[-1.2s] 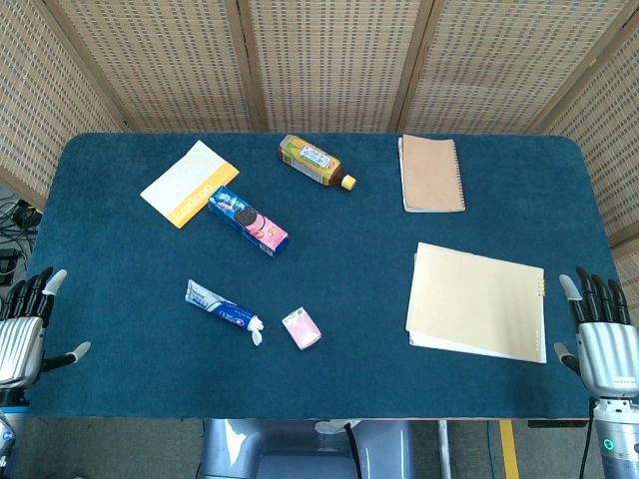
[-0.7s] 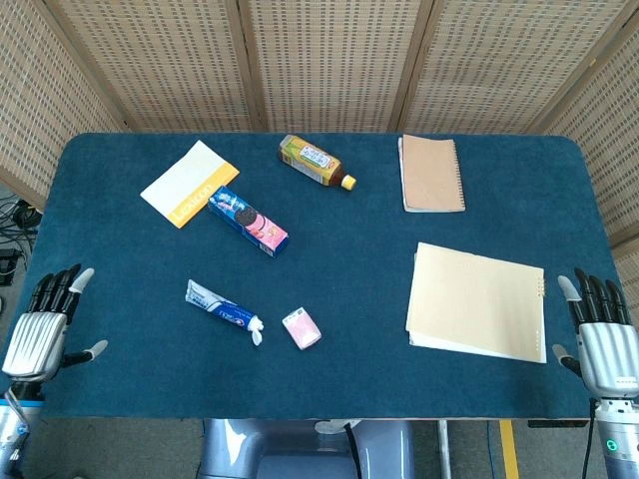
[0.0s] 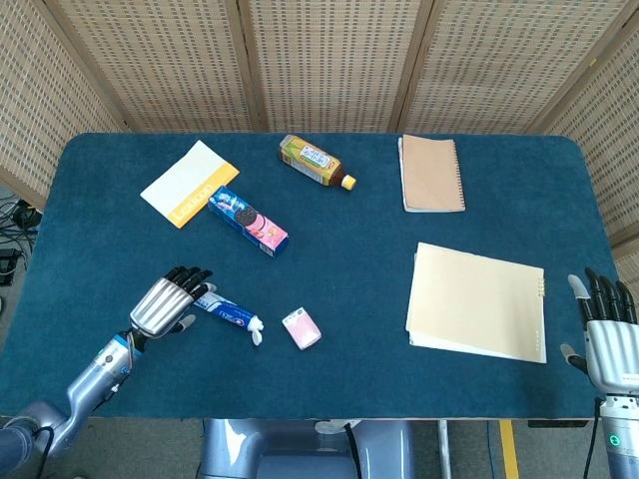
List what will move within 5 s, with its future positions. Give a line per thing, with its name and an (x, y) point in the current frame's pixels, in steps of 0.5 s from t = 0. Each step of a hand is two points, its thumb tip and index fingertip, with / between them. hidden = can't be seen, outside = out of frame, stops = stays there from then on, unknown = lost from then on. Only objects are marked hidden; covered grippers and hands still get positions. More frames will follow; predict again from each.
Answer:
blue toothpaste tube: (225, 309) (225, 309) (225, 309) (229, 308) (229, 292) (254, 263) (292, 251) (329, 248) (352, 249) (356, 251) (362, 252)
left hand: (193, 318)/(214, 287) (213, 315)/(234, 289) (218, 314)/(235, 293) (221, 313)/(233, 293) (222, 301)/(230, 280) (249, 273)/(252, 249) (286, 262)/(291, 239) (323, 259)/(329, 237) (348, 259)/(352, 238) (356, 259)/(358, 239) (360, 261)/(362, 240)
right hand: (563, 346)/(571, 277) (562, 345)/(570, 275) (564, 345)/(573, 275) (562, 346)/(571, 276) (550, 340)/(558, 269) (482, 300)/(502, 227) (413, 250)/(430, 182) (345, 221)/(356, 157) (304, 223)/(316, 160) (309, 222)/(324, 164) (324, 216)/(339, 161)

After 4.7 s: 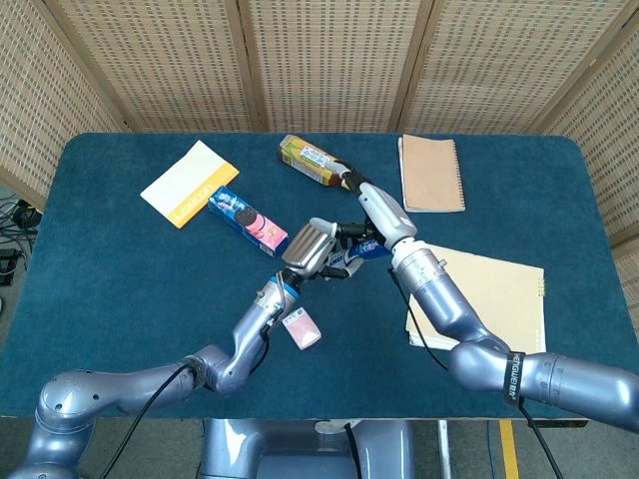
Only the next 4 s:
blue toothpaste tube: (359, 252) (363, 251) (364, 250) (366, 247) (371, 247) (364, 249) (324, 260) (286, 281) (267, 302)
left hand: (360, 260)/(360, 241) (359, 261)/(363, 239) (361, 260)/(365, 238) (363, 258)/(366, 235) (367, 258)/(371, 234) (362, 259)/(365, 236) (317, 269)/(324, 247) (276, 288)/(290, 258) (255, 306)/(278, 265)
right hand: (312, 221)/(326, 164) (332, 213)/(347, 160) (340, 209)/(354, 157) (344, 205)/(359, 154) (348, 200)/(362, 151) (361, 202)/(372, 159) (406, 207)/(423, 159) (450, 231)/(471, 177) (475, 263)/(498, 204)

